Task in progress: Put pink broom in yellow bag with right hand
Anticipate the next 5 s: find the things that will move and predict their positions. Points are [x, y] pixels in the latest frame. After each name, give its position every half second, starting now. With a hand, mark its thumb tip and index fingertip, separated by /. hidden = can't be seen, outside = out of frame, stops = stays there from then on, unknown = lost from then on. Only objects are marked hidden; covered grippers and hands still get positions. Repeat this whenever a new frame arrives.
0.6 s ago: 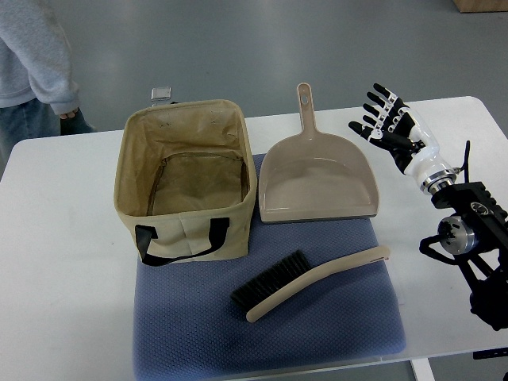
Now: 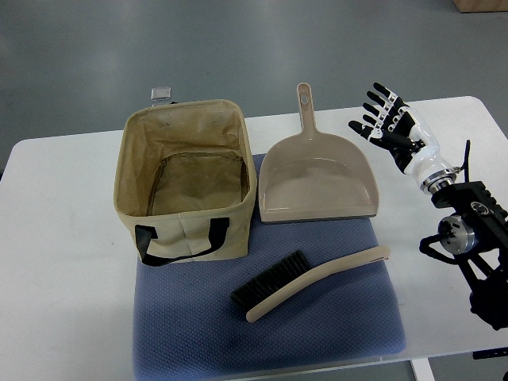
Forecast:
pink hand broom with black bristles: [302, 280] [302, 280] [302, 280] [302, 280] [302, 280] [302, 280] [302, 280] [302, 280] [302, 276] [303, 271] [308, 249]
white and black robot hand: [350, 124]/[375, 84] [350, 120]/[375, 79] [351, 117]/[375, 74] [341, 141]/[350, 86] [333, 202]/[309, 140] [341, 245]/[302, 195] [340, 259]/[303, 222] [338, 272]/[305, 248] [337, 268]/[310, 250] [336, 259]/[316, 245] [341, 234]/[326, 224]

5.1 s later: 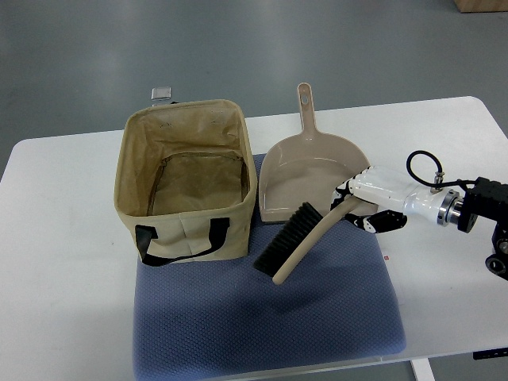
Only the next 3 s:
pink hand broom with black bristles: [314, 231] [299, 155] [285, 78] [256, 88] [217, 155] [201, 185] [202, 190]
white and black robot hand: [346, 217]/[332, 208] [336, 139]/[322, 129] [327, 60]/[312, 50] [301, 59]/[274, 34] [265, 109]/[218, 60] [283, 117]/[250, 57] [337, 96]/[343, 35]

